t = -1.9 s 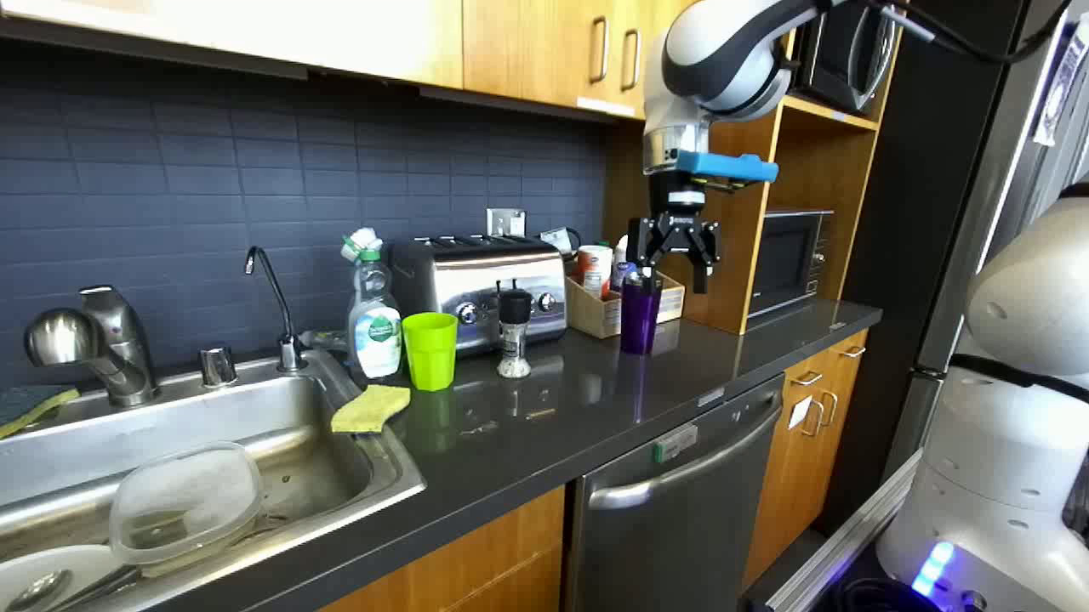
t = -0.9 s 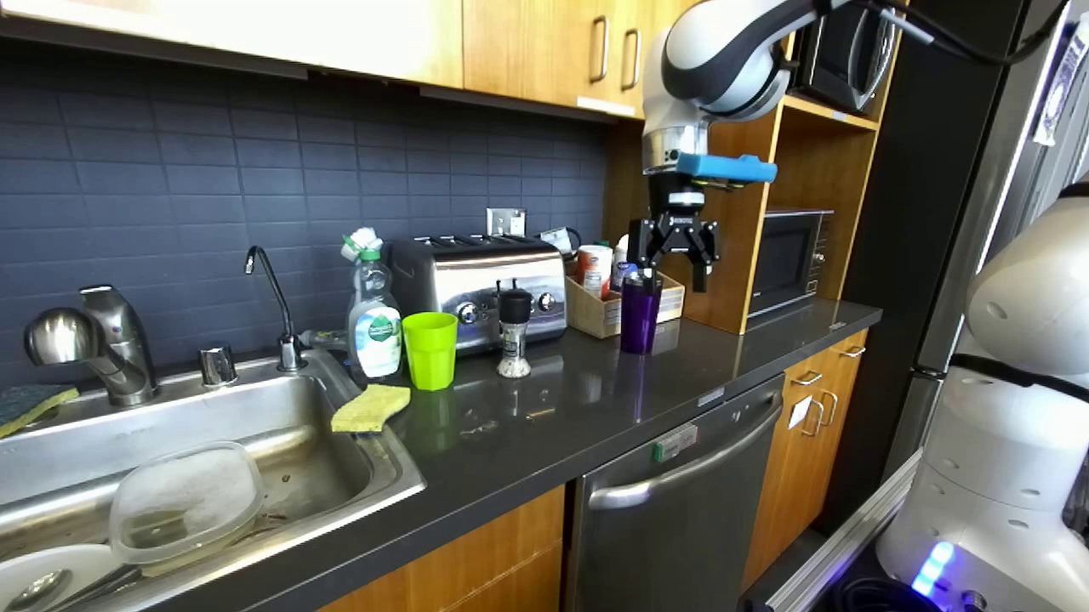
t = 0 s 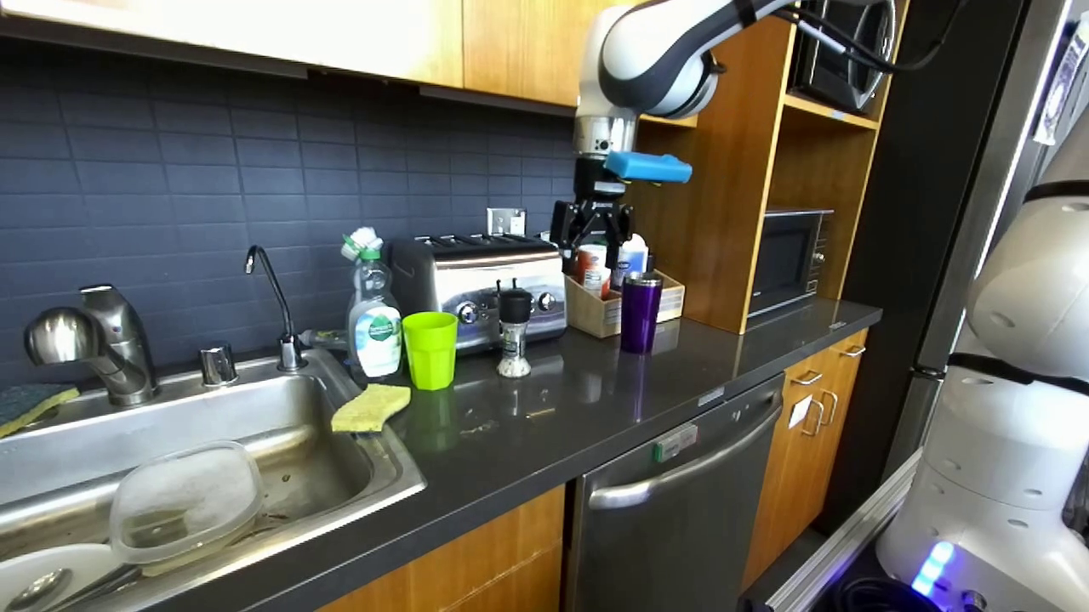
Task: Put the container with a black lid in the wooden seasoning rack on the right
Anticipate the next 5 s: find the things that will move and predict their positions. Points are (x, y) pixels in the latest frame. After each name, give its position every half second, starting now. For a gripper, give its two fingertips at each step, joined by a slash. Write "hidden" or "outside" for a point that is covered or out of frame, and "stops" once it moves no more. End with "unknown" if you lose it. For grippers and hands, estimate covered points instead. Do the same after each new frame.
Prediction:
gripper: (608, 269)/(568, 273) (562, 266)/(524, 270) (534, 269)/(495, 271) (537, 278)/(497, 285) (541, 283)/(501, 290) (537, 288)/(495, 293) (536, 295)/(494, 299) (537, 302)/(495, 307) (531, 308)/(503, 312) stops

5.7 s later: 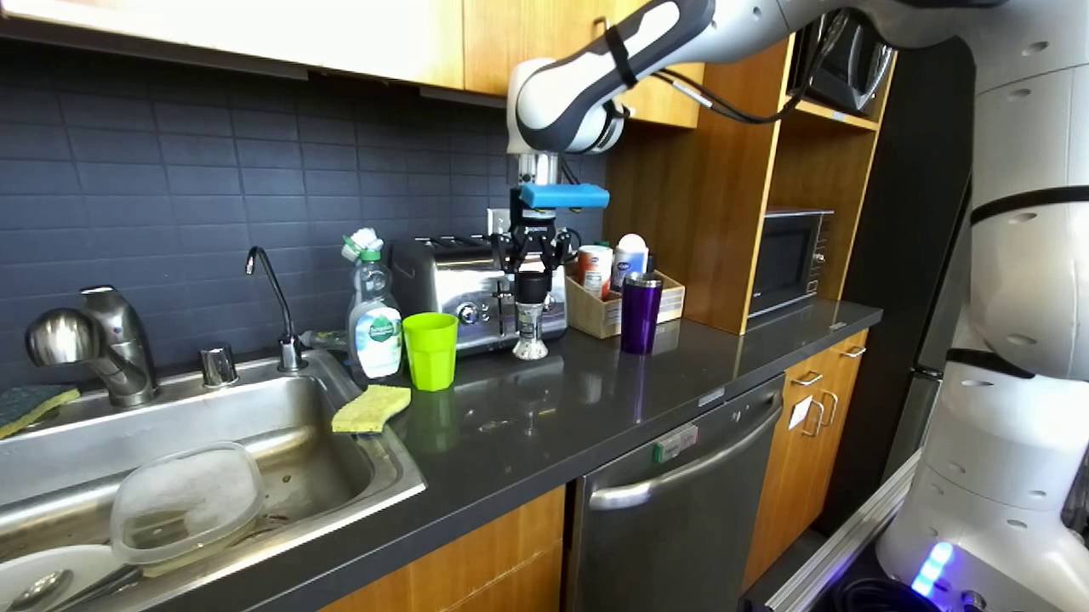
clear grinder with black lid: (531, 315) (550, 308) (575, 296) (600, 287) (622, 283) (642, 277) (655, 270) (668, 264) (680, 257) (690, 253) (692, 252)
gripper: (546, 289)/(517, 293) (565, 282)/(536, 286) (589, 268)/(560, 271) (617, 262)/(588, 265) (642, 258)/(612, 261) (660, 252)/(630, 254) (676, 241)/(645, 243) (688, 236)/(656, 236) (699, 236)/(666, 235) (709, 234)/(676, 233) (711, 234)/(678, 233)

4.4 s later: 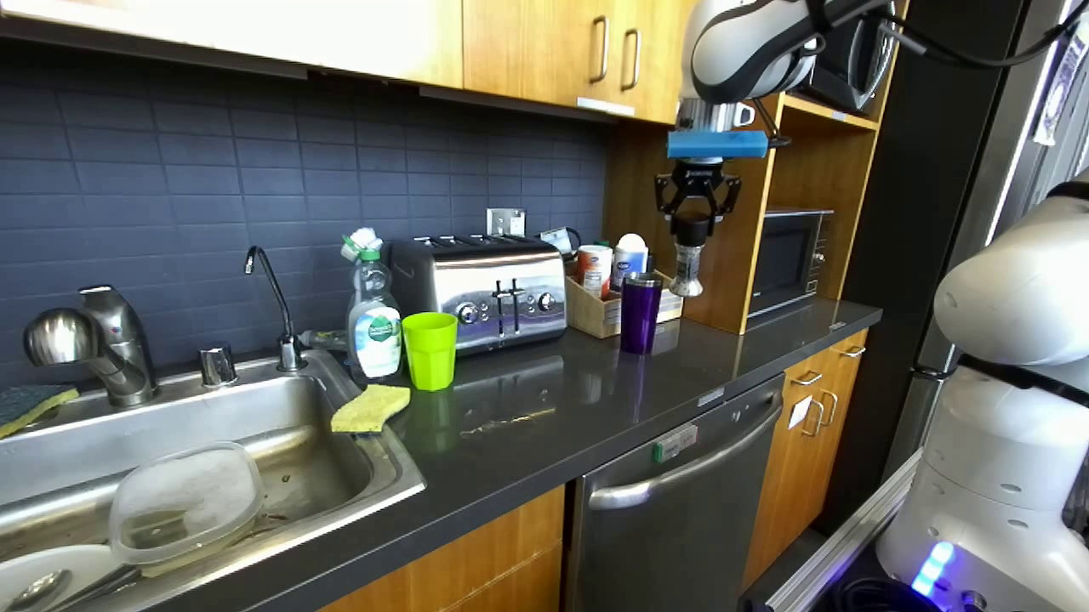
gripper: (708, 234)/(674, 234) (711, 234)/(678, 233) (706, 232)/(674, 232) (700, 228)/(670, 227) (701, 228)/(671, 227) (695, 228)/(667, 226) (692, 230)/(665, 227) stops

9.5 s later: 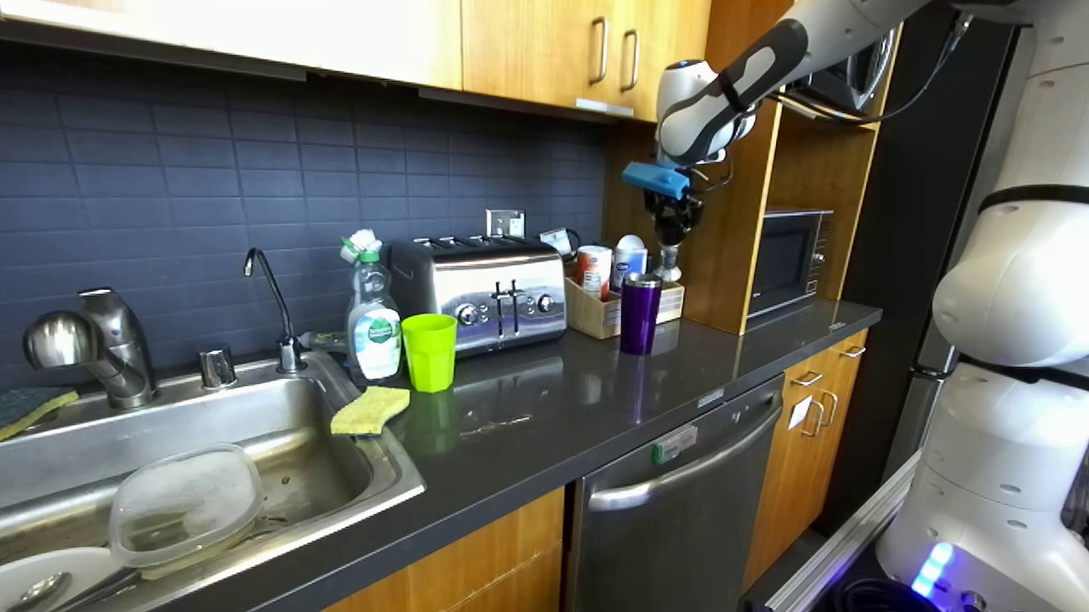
clear grinder with black lid: (669, 248) (667, 251) (665, 255) (663, 263) (660, 271) (659, 279) stops
gripper: (682, 238)/(661, 230) (676, 240)/(656, 231) (678, 245)/(658, 236) (674, 253)/(655, 244) (672, 258)/(653, 250) (673, 264)/(654, 256) (669, 269)/(649, 261) (670, 257)/(642, 244) (674, 245)/(647, 233) (698, 236)/(667, 227) (750, 243)/(711, 239)

